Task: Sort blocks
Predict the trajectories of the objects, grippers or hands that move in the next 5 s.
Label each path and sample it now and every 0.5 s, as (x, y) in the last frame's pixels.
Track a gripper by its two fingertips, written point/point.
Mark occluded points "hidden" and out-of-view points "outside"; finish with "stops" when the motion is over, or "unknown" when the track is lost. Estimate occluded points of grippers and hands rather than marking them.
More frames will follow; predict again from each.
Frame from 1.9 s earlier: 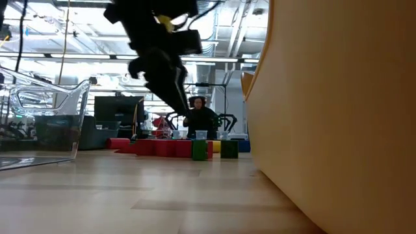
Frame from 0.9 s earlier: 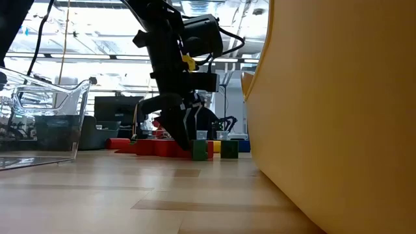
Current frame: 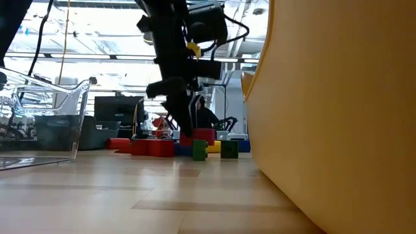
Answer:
red rectangular block: (197, 137) (179, 98) (139, 67) (107, 83) (93, 111) hidden hidden hidden hidden hidden hidden
red cylinder block: (118, 144) (118, 144) (118, 144) (118, 144) (118, 144) (118, 144) (118, 144) (119, 144) (125, 144) (131, 144) (130, 144)
robot's left gripper: (194, 132)/(191, 134) (174, 99)/(170, 100) (134, 51)/(130, 49) (95, 85)/(97, 86) (86, 109)/(91, 110) (75, 120)/(81, 121) (75, 120)/(81, 121) (74, 120)/(82, 121) (108, 98)/(115, 97) (120, 124)/(125, 125) (133, 136)/(139, 139)
robot's right gripper: (289, 42)/(293, 43) (299, 51)/(302, 51) (300, 47)/(303, 48) (294, 40)/(297, 41) (294, 41)/(297, 42) (293, 40)/(296, 41) stops

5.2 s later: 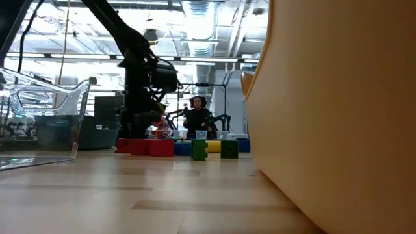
red cylinder block: (128, 144) (128, 134) (114, 112) hidden hidden hidden hidden hidden hidden hidden hidden
robot's left gripper: (132, 145)/(137, 148) (135, 147)/(137, 149) (119, 102)/(121, 102) (79, 116)/(82, 117) (75, 125)/(81, 126) (102, 111)/(108, 111) (141, 112)/(146, 111) (170, 131)/(173, 133) (169, 141)/(171, 142) (170, 141)/(170, 142) (171, 130)/(171, 130)
robot's right gripper: (292, 38)/(295, 39) (291, 38)/(294, 39) (291, 38)/(294, 39) (285, 41)/(288, 42) (285, 46)/(288, 47) stops

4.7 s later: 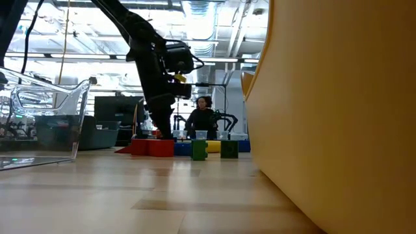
dark blue block: (167, 144) (167, 144) (167, 144) hidden (166, 142) (176, 127) (193, 102) (216, 68) (239, 36) hidden hidden
robot's left gripper: (170, 139)/(170, 140) (170, 131)/(171, 131) (170, 137)/(172, 137) (168, 151)/(170, 150) (168, 151)/(169, 151) (180, 132)/(181, 132) (197, 105)/(197, 105) (224, 73)/(224, 72) (266, 23)/(267, 17) (313, 63)/(316, 57) (324, 118)/(326, 115)
robot's right gripper: (283, 46)/(286, 47) (282, 45)/(285, 46) (281, 44)/(284, 45) (281, 44)/(284, 45) (281, 45)/(284, 46) (282, 45)/(284, 46) (287, 50)/(289, 51) (308, 62)/(311, 61) stops

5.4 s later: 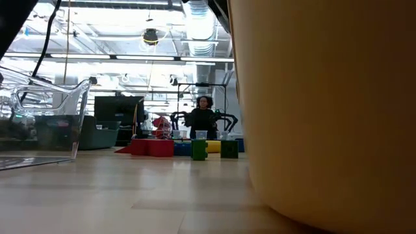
green studded brick: (200, 150) (200, 150) (200, 150) (200, 150) (200, 150) (200, 150) (200, 150) (172, 84) (144, 17) hidden hidden
robot's left gripper: (329, 108)/(333, 102) (298, 46)/(300, 40) (201, 74)/(199, 73) (183, 122)/(184, 124) (189, 139)/(192, 144) (198, 154)/(202, 159) (203, 150)/(208, 154) (187, 110)/(188, 110) (170, 18)/(168, 9) outside outside

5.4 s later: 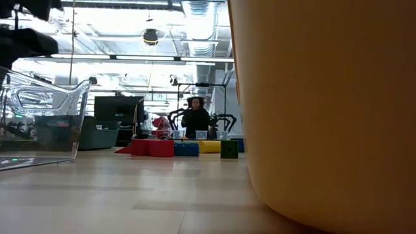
red arch block: (153, 148) (153, 148) (153, 148) (153, 148) (151, 148) (147, 148) (143, 148) (141, 148) (140, 148) (137, 128) (132, 96)
robot's left gripper: outside (3, 121)/outside (49, 40)/(12, 32) (172, 70)/(162, 70) (176, 118)/(165, 124) (171, 147)/(159, 154) (161, 146)/(148, 153) (151, 134)/(133, 140) (154, 148)/(135, 153) (151, 144)/(140, 148) (141, 100)/(133, 103)

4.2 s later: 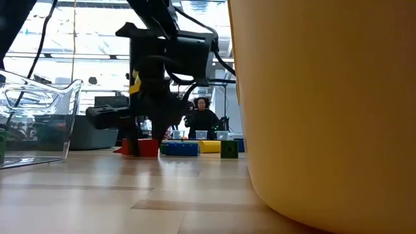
red arch block: (140, 148) (135, 115) (125, 92) (98, 105) (88, 118) hidden hidden hidden hidden hidden hidden
red rectangular block: (138, 147) (138, 147) (137, 147) (137, 147) (137, 147) (137, 147) (138, 147) (141, 147) (142, 147) (141, 141) (130, 110)
robot's left gripper: (153, 154)/(135, 159) (154, 129)/(143, 132) (128, 91)/(123, 94) (102, 106)/(104, 107) (86, 122)/(90, 124) (115, 110)/(117, 112) (124, 115)/(127, 114) (131, 137)/(134, 139) (137, 145)/(137, 147) (139, 144)/(139, 145) (142, 99)/(143, 99)

